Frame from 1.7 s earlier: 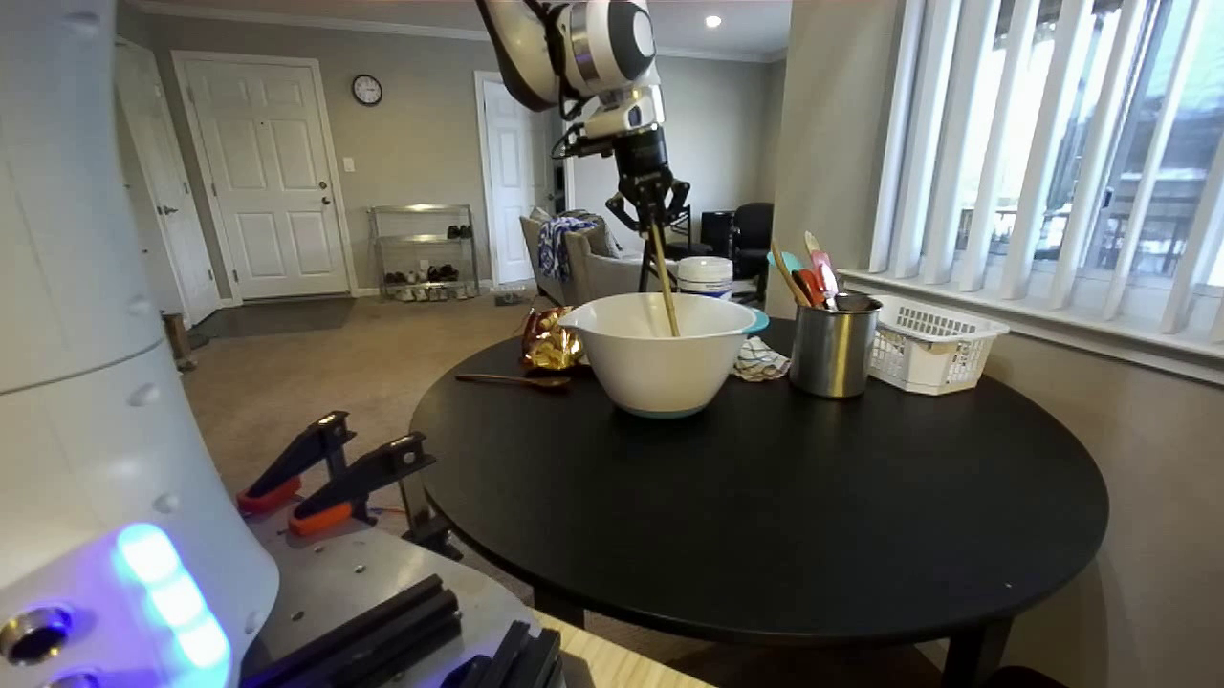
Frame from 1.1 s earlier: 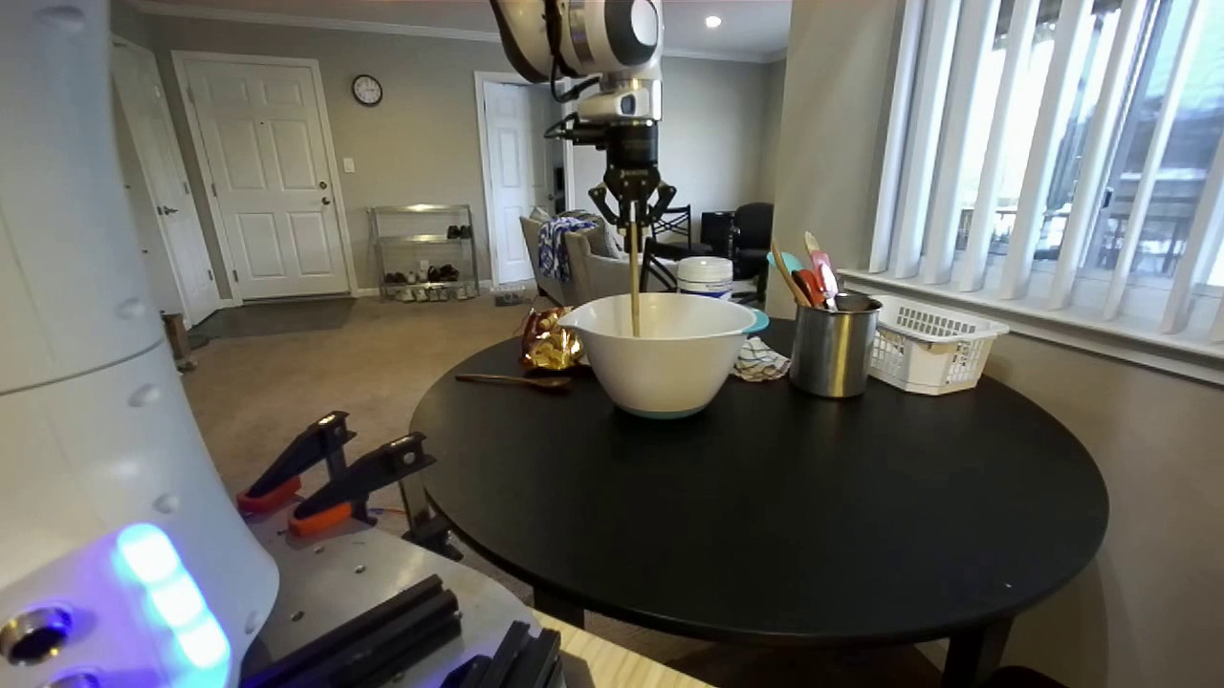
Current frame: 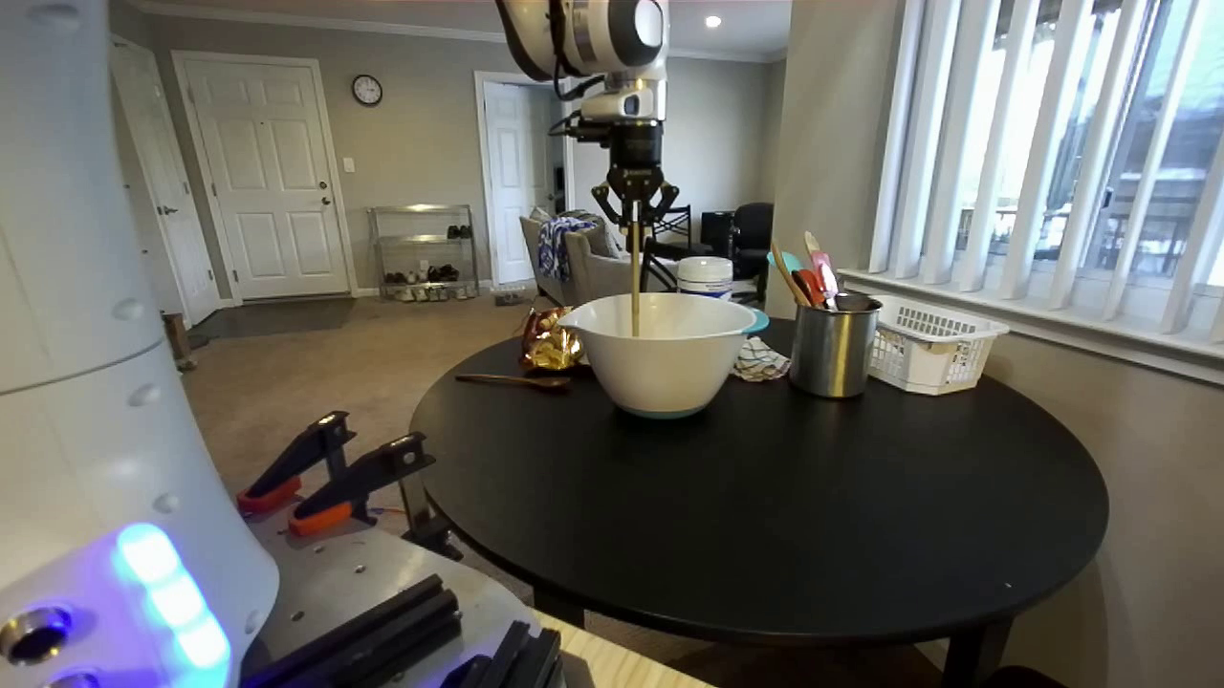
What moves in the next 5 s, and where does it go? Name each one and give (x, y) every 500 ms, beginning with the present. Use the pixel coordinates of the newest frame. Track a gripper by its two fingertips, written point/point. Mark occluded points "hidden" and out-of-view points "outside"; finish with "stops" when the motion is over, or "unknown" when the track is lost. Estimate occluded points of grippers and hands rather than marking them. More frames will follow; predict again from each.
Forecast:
wooden spoon: (637, 302) (639, 302) (657, 303) (665, 304) (664, 305) (664, 306) (650, 306) (634, 304) stops
gripper: (631, 252)/(638, 252) (632, 250)/(638, 249) (644, 250)/(651, 248) (657, 256)/(663, 254) (653, 259)/(659, 257) (645, 260)/(651, 258) (634, 259)/(640, 257) (622, 257)/(629, 256) stops

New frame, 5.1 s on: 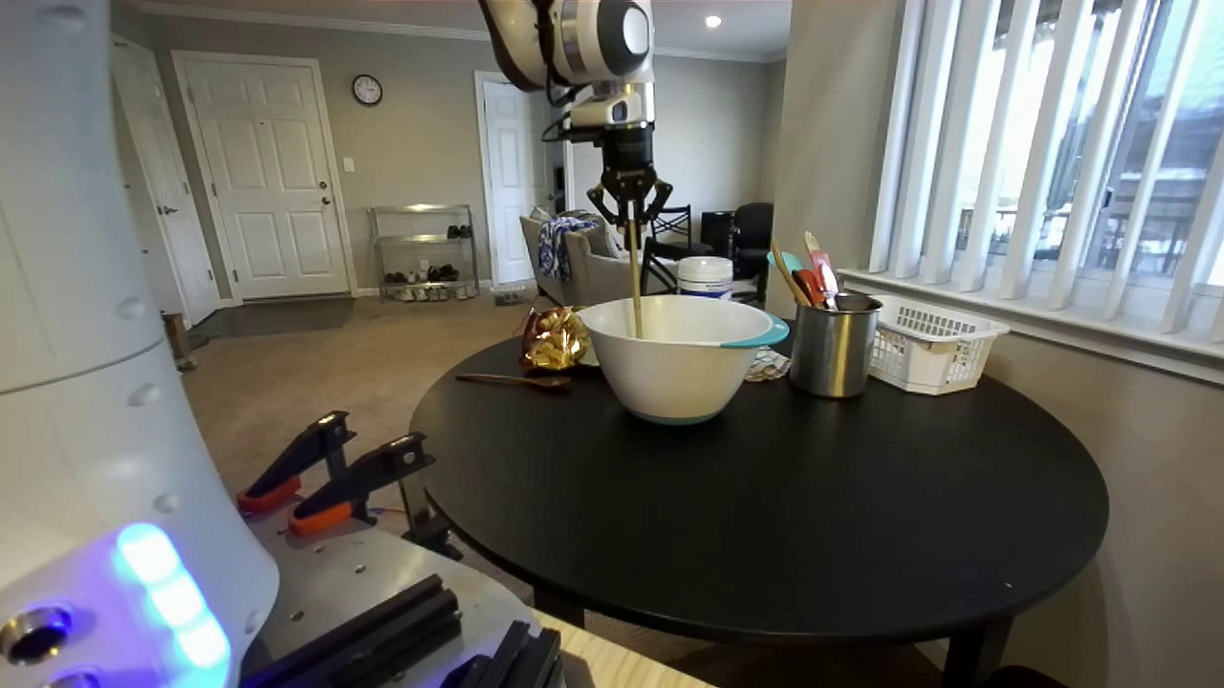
wooden spoon: (637, 302) (647, 302) (672, 305) (682, 310) (671, 311) (650, 307) (640, 304) (661, 308) (686, 310) stops
white mixing bowl with teal handle: (677, 357) (677, 357) (677, 357) (678, 357) (679, 357) (679, 357) (679, 357) (679, 357) (689, 354) (698, 351) (701, 350)
gripper: (629, 250)/(635, 250) (636, 251)/(643, 249) (651, 255)/(657, 253) (666, 255)/(672, 252) (649, 263)/(655, 261) (638, 258)/(644, 257) (632, 251)/(639, 251) (647, 254)/(653, 252) (666, 259)/(672, 256) (670, 264)/(675, 261) (661, 269)/(666, 265)

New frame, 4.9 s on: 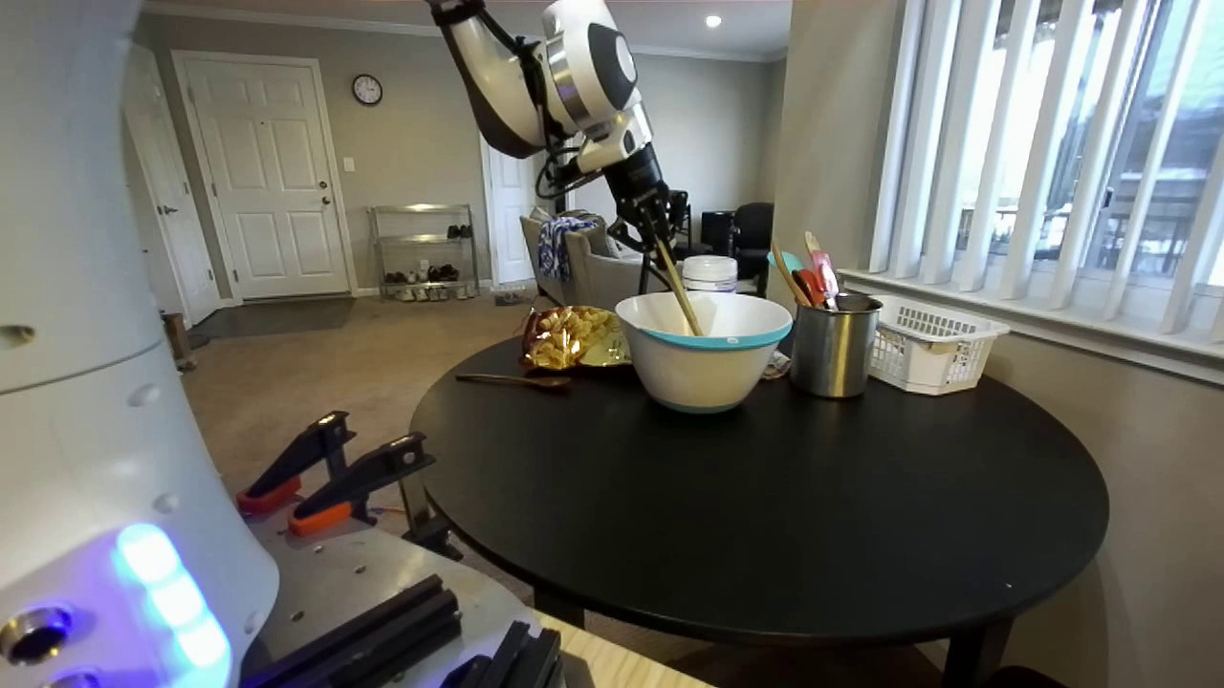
wooden spoon: (688, 315) (671, 311) (654, 307) (638, 303) (626, 303) (622, 304) (623, 305) (625, 305) (627, 306) (643, 307) (679, 310)
white mixing bowl with teal handle: (702, 350) (700, 351) (698, 353) (691, 355) (677, 358) stops
gripper: (664, 269)/(669, 266) (650, 264)/(656, 262) (633, 257)/(639, 255) (624, 252)/(630, 251) (615, 252)/(621, 251) (613, 252)/(619, 252) (613, 252)/(619, 252) (614, 252)/(620, 252) (617, 252)/(623, 251) (630, 252)/(636, 251) (662, 256)/(668, 253)

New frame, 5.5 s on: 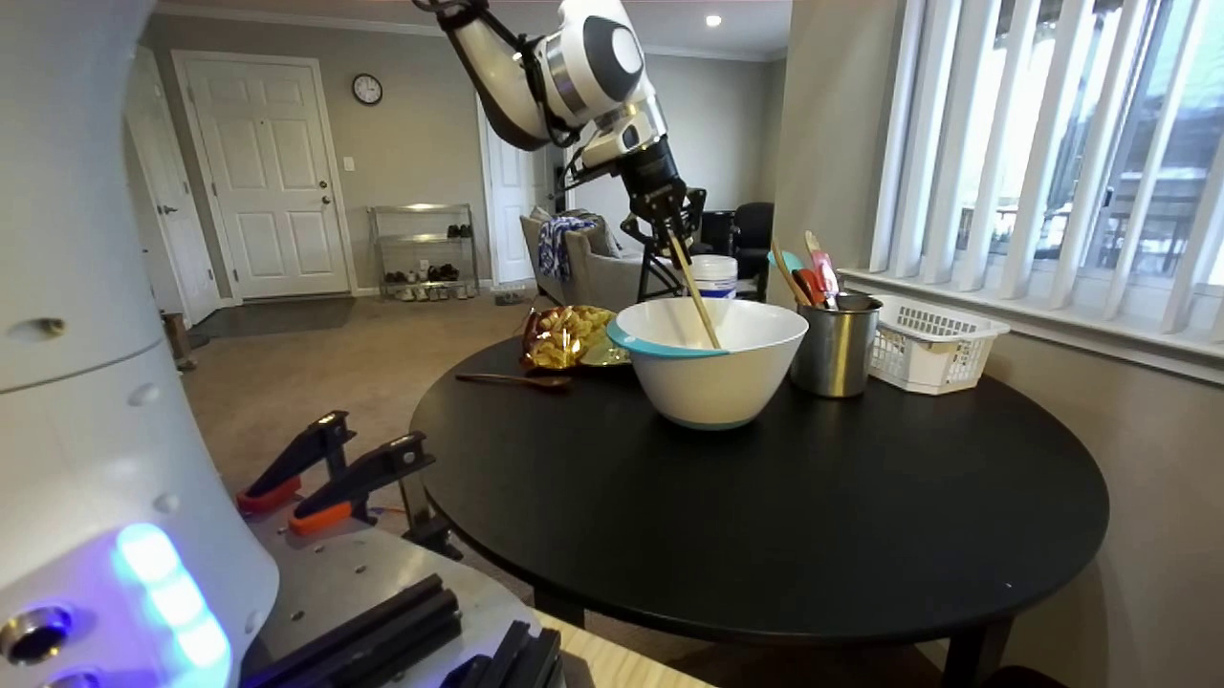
wooden spoon: (702, 315) (696, 315) (669, 313) (660, 312) (659, 313) (662, 313) (665, 312) (680, 312) (691, 315) stops
gripper: (679, 269)/(686, 266) (674, 266)/(681, 264) (652, 262)/(659, 260) (645, 257)/(652, 256) (648, 256)/(654, 255) (649, 256)/(655, 255) (656, 254)/(663, 253) (667, 253)/(673, 252) (687, 260)/(694, 258) (691, 265)/(698, 263) (671, 269)/(678, 267)

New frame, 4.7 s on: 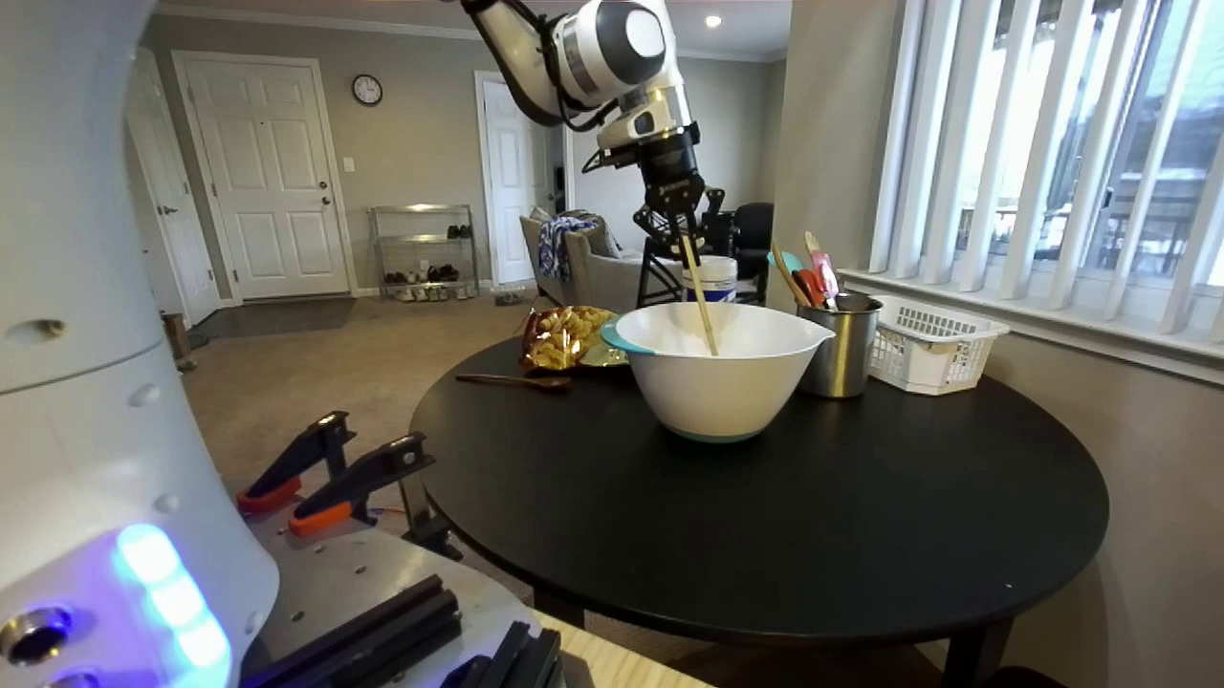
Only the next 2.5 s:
wooden spoon: (706, 321) (690, 320) (674, 318) (663, 320) (685, 355) (685, 355)
gripper: (688, 268)/(695, 266) (654, 261)/(661, 260) (654, 259)/(661, 258) (645, 263)/(658, 262) (618, 280)/(659, 276) (616, 279)/(661, 275)

